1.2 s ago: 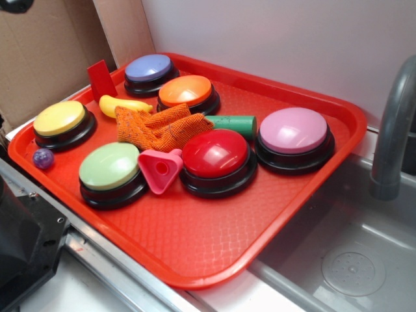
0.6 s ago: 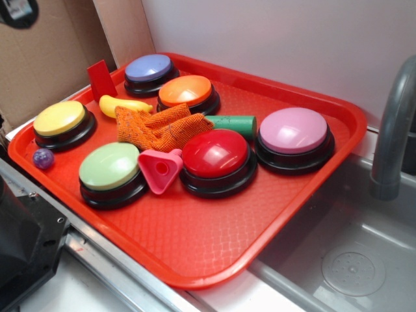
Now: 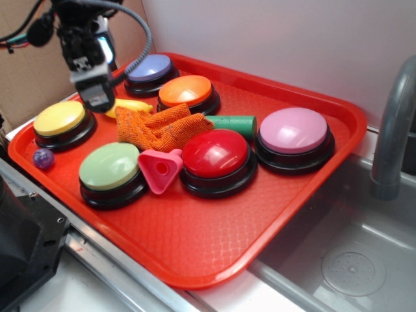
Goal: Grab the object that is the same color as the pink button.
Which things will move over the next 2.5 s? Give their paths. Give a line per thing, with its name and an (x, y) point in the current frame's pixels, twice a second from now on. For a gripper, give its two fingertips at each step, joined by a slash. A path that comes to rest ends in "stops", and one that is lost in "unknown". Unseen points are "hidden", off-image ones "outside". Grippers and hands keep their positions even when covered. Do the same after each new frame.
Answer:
pink triangular plastic toy: (161, 170) (161, 170) (161, 170) (161, 172) (163, 172) (153, 133)
robot's right gripper: (114, 65)/(116, 99) (155, 113)/(147, 152) (166, 142)/(159, 181) (165, 156)/(160, 185) (163, 160)/(161, 178) (152, 124)/(153, 142)

